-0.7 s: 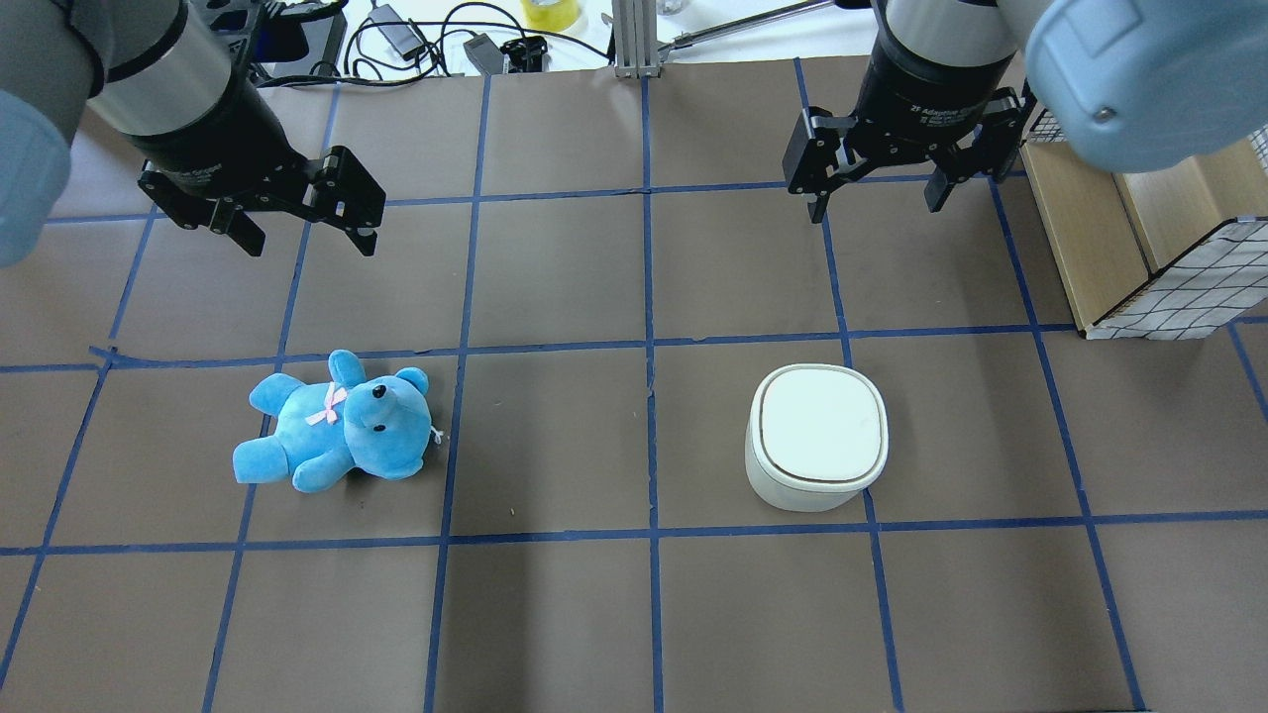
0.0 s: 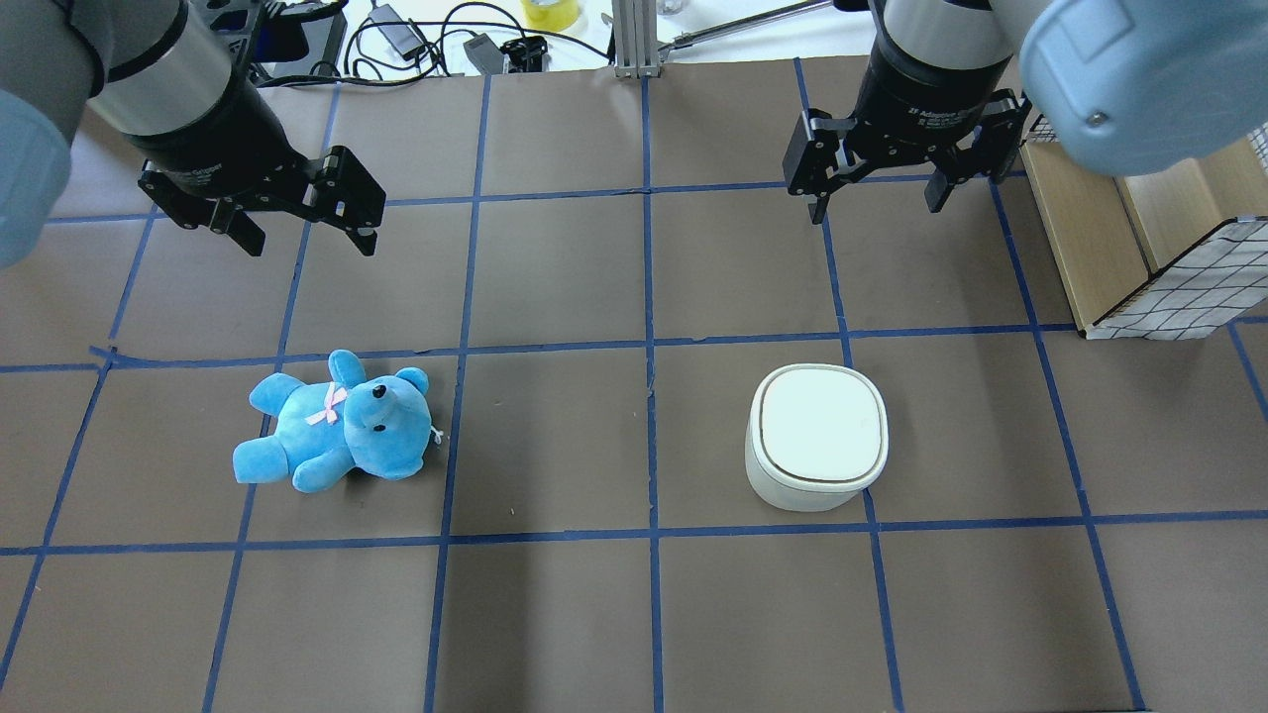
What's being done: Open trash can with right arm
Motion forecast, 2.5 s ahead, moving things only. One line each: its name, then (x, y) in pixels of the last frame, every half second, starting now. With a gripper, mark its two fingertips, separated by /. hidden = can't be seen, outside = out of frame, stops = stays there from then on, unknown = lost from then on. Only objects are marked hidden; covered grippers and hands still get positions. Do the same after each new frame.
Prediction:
right gripper: (816, 220)/(933, 210) (820, 237)/(920, 229) (839, 345)/(855, 345) (825, 410)/(834, 410) (817, 407)/(833, 407) (812, 406)/(832, 406)

